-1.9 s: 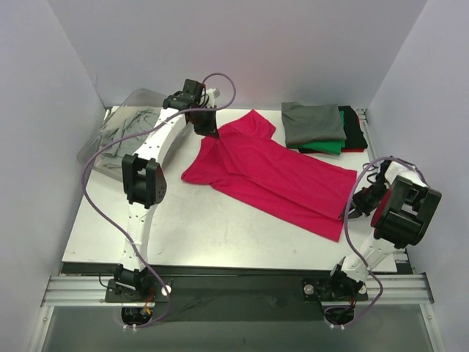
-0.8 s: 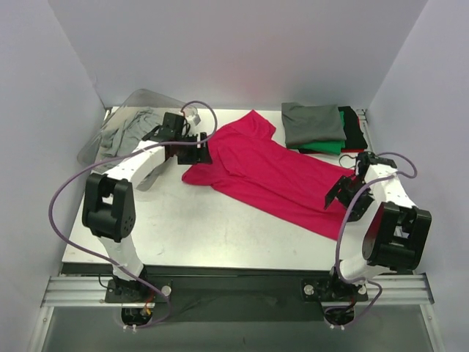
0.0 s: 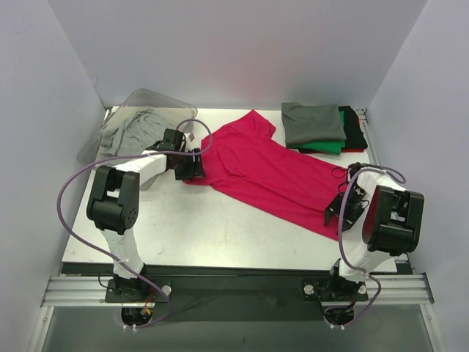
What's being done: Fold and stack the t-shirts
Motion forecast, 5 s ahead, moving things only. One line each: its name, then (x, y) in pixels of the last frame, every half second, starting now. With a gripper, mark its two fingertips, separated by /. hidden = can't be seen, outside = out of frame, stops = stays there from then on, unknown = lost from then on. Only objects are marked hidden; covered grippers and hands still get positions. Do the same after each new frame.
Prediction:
red t-shirt: (271, 174) (271, 174) (271, 174) (271, 174) (271, 175) (269, 184) (264, 201) (262, 204) stops
robot's left gripper: (193, 179)/(205, 177) (190, 174)/(202, 172) (192, 166)/(204, 165) (206, 170)/(218, 170) (204, 177)/(217, 177) (198, 186)/(211, 186) (188, 211)/(202, 209) (203, 203)/(215, 203) (211, 210)/(222, 210) (218, 206)/(226, 206) (228, 199)/(228, 199)
robot's right gripper: (327, 225)/(338, 233) (327, 229)/(338, 236) (328, 230)/(338, 237) (330, 226)/(343, 233) (307, 210)/(321, 217) (299, 226)/(315, 235) (300, 239)/(318, 250) (297, 220)/(315, 229) (293, 219)/(311, 227) stops

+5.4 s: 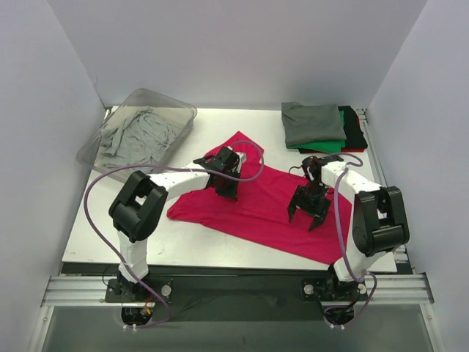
red t-shirt: (262, 205) (262, 205) (262, 205) (262, 205) (259, 205) (254, 208) stops
robot's left gripper: (236, 199)/(236, 199) (237, 199)/(243, 200) (241, 188)/(254, 187) (221, 182)/(233, 179) (209, 195)/(222, 192) (201, 209)/(215, 207) (199, 216)/(214, 214) (201, 196)/(211, 197) (203, 194)/(210, 195) (208, 193)/(210, 193) (208, 193)/(208, 193)

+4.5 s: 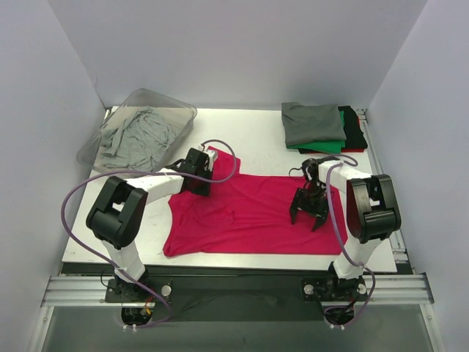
robot's left gripper: (208, 193)/(210, 193) (208, 192)/(208, 192) (205, 188)/(205, 188) (199, 180)/(211, 181) (205, 178)/(220, 178) (209, 199)/(223, 198) (211, 198)/(224, 197) (211, 203)/(224, 203) (208, 208)/(223, 207) (206, 173)/(222, 173) (210, 159)/(218, 160)
robot's right gripper: (294, 223)/(313, 230) (294, 223)/(313, 230) (294, 223)/(313, 230) (295, 221)/(314, 227) (295, 201)/(315, 208) (290, 206)/(309, 212) (290, 209)/(309, 216) (292, 218)/(310, 226) (293, 219)/(311, 227) (299, 200)/(318, 209) (311, 198)/(330, 209)

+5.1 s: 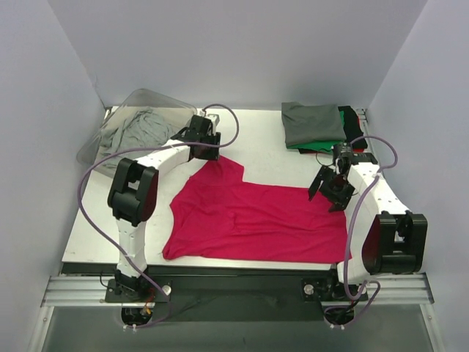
red t-shirt: (254, 218) (254, 218) (254, 218) (254, 218) (254, 218) (254, 217) (254, 216) (255, 210) (256, 199) (256, 199) (256, 204)
robot's left gripper: (210, 156)/(219, 157) (211, 153)/(217, 154) (211, 152)/(216, 152) (216, 153)/(216, 153) (215, 152)/(215, 152) (216, 152)/(216, 152) (217, 145)/(217, 145) (219, 138)/(219, 138) (221, 121)/(221, 121) (212, 143)/(212, 143) (200, 163)/(200, 163)
robot's right gripper: (311, 200)/(330, 210) (311, 203)/(330, 213) (311, 204)/(329, 215) (319, 200)/(337, 211) (336, 190)/(345, 195) (335, 191)/(342, 196) (337, 191)/(341, 193) (337, 190)/(339, 191) (340, 173)/(342, 174) (332, 180)/(335, 181) (338, 189)/(340, 190)

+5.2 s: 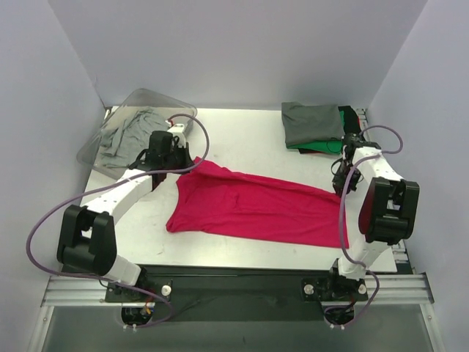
robot's left gripper: (194, 164)/(194, 164) (186, 174)/(186, 174) (186, 187)/(186, 187) (186, 192)/(186, 192) (186, 192)/(186, 192) (186, 192)/(186, 192) (186, 192)/(186, 192) (187, 193)/(187, 193) (192, 210)/(192, 210) (190, 216)/(190, 216) (191, 217)/(191, 217)
robot's right gripper: (339, 195)/(341, 196) (341, 200)/(343, 201) (337, 201)/(353, 210) (319, 194)/(334, 201) (311, 194)/(325, 201) (311, 200)/(326, 206) (315, 206)/(329, 212) (315, 210)/(329, 217) (256, 186)/(271, 188) (213, 189)/(225, 189) (213, 194)/(221, 194)

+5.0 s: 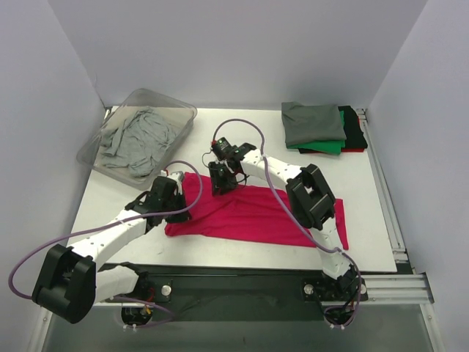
red t-shirt: (255, 213) (255, 213) (255, 213) (255, 214) (255, 215) (255, 215) (255, 215) (255, 215) (258, 209) (261, 204) (262, 202)
robot's left gripper: (191, 217)/(191, 217) (191, 217)/(191, 217) (190, 218)/(190, 218) (190, 219)/(190, 219) (190, 220)/(190, 220) (187, 222)/(191, 221) (184, 222)/(193, 220) (191, 214)/(200, 212) (200, 201)/(208, 198) (209, 178)/(217, 176) (216, 153)/(225, 152)
robot's right gripper: (213, 195)/(221, 194) (211, 198)/(216, 197) (213, 200)/(215, 200) (215, 202)/(217, 201) (221, 209)/(223, 208) (226, 213)/(228, 212) (226, 218)/(234, 216) (244, 204)/(259, 204) (275, 197)/(289, 202) (278, 199)/(291, 204) (278, 206)/(292, 211)

